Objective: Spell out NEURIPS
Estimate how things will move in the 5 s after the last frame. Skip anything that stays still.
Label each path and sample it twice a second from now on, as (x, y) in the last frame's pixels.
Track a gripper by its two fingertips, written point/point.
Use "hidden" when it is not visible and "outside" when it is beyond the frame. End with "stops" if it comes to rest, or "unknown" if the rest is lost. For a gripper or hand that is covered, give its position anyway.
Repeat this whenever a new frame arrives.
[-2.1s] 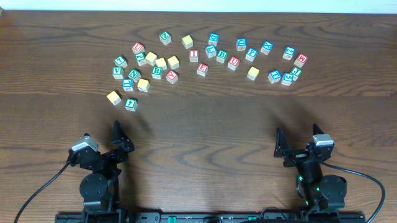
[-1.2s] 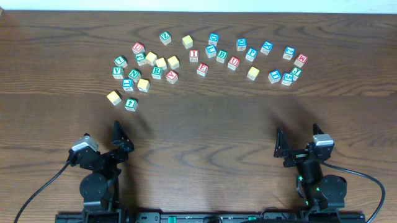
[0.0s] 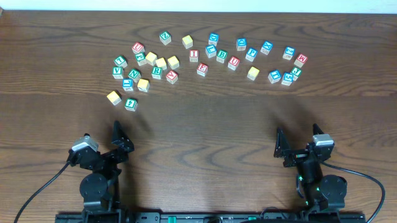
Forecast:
robot's left gripper: (89, 134)/(117, 122) (89, 134)/(117, 122) (89, 134)/(117, 122) (89, 134)/(118, 123) (84, 120)/(115, 109) (86, 102)/(119, 92) (90, 94)/(126, 87) (95, 84)/(130, 77) (92, 75)/(126, 67) (103, 80)/(131, 70) (106, 80)/(133, 72)

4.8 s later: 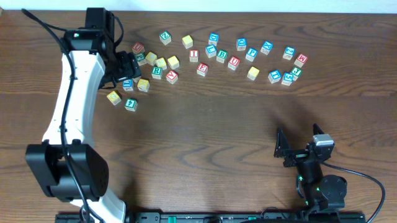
green N block: (135, 75) (135, 75) (135, 75) (135, 75) hidden hidden hidden hidden hidden (156, 84) (177, 100)
robot's left gripper: (105, 83)/(133, 74) (113, 70)/(135, 66) (121, 71)/(142, 72) (123, 69)/(141, 70) (127, 73)/(140, 75) (128, 75)/(141, 76) (130, 73)/(139, 74) (130, 74)/(137, 73) (127, 70)/(134, 69) (143, 78)/(151, 77) (176, 100)/(184, 100)

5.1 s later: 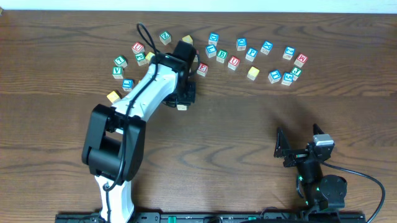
robot's left gripper: (179, 101)/(186, 101) (182, 97)/(189, 98) (183, 98)/(190, 98) (181, 97)/(191, 98) (167, 75)/(184, 75) (131, 70)/(152, 67) (129, 73)/(149, 69) (129, 75)/(149, 71) (127, 75)/(148, 71) (115, 72)/(137, 67) (106, 69)/(129, 64)
robot's right gripper: (280, 128)/(312, 125) (280, 128)/(312, 125) (280, 128)/(312, 125) (280, 128)/(312, 125) (280, 128)/(312, 125) (281, 127)/(314, 124) (283, 118)/(319, 111) (272, 68)/(306, 58) (258, 62)/(287, 53) (231, 33)/(262, 28) (221, 44)/(249, 47)

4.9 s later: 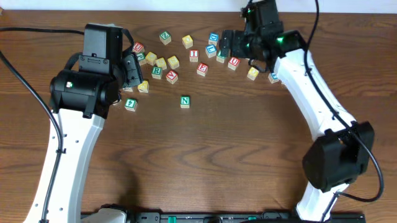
robot's left gripper: (108, 69)/(132, 65) (96, 69)/(119, 62) (83, 70)/(106, 62) stops
robot's right gripper: (221, 44)/(249, 46) (214, 40)/(236, 44) (196, 59)/(212, 63) (197, 66)/(209, 69) (199, 67)/(207, 69) (205, 76)/(214, 76) (199, 68)/(212, 67) (200, 72)/(210, 71) (203, 73)/(208, 72) (207, 90)/(213, 90) (199, 96)/(204, 95)

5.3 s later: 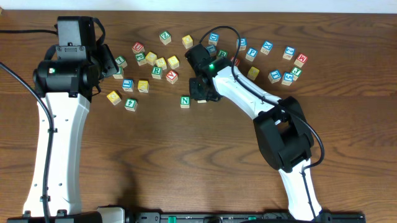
robot's right gripper: (198, 95)/(204, 95) (199, 93)/(206, 92) (197, 92)/(207, 92) (186, 89)/(189, 88) (169, 110)/(172, 109) (180, 109)/(182, 108) (182, 106)/(184, 106) (186, 105)/(187, 104) (188, 104)/(189, 104) (185, 81)/(191, 80) (205, 60)/(216, 59)

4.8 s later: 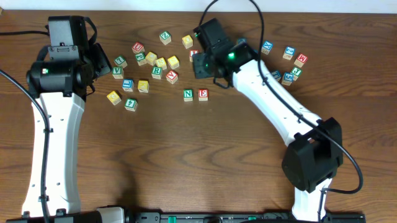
red U block: hidden (233, 63) (233, 63) hidden hidden (233, 63) (233, 65) (229, 74) (220, 86) (217, 92) (217, 92)
robot's left gripper: (76, 69)/(99, 59) (76, 69)/(99, 59) (76, 69)/(99, 59) (76, 69)/(99, 59) (76, 69)/(99, 59) (76, 69)/(99, 59) (76, 69)/(99, 59) (76, 69)/(99, 59) (76, 69)/(99, 59) (76, 69)/(99, 59) (87, 62)/(108, 53)
robot's right gripper: (198, 66)/(209, 64) (214, 47)/(226, 47) (224, 48)/(236, 51) (228, 57)/(240, 60) (230, 60)/(241, 63) (233, 59)/(240, 61) (234, 60)/(238, 61) (229, 72)/(233, 73) (215, 87)/(220, 87) (209, 90)/(221, 90) (218, 70)/(234, 70)

